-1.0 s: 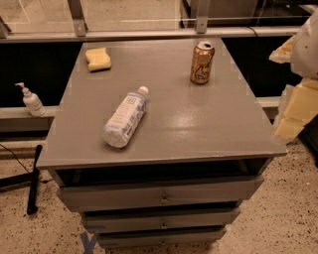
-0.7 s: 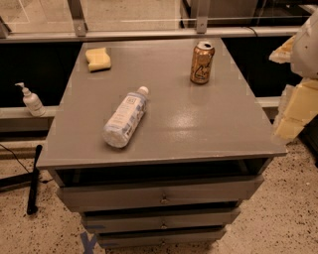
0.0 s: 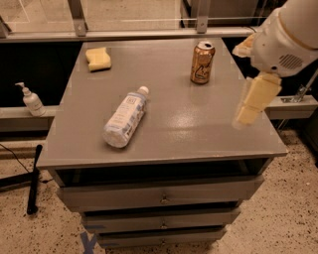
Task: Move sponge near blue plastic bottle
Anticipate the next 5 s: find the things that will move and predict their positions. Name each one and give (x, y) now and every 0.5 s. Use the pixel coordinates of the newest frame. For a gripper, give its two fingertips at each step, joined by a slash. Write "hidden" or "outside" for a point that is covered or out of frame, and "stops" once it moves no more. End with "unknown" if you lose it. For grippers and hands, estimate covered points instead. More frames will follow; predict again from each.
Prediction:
robot gripper with yellow fingers: (238, 125)/(234, 52) (198, 101)/(198, 37) (166, 79)/(172, 20) (161, 80)/(169, 23) (144, 80)/(160, 30) (123, 74)/(145, 32) (106, 73)/(128, 39) (93, 74)/(114, 45) (84, 75)/(104, 49) (87, 72)/(98, 54) (90, 68)/(98, 53)

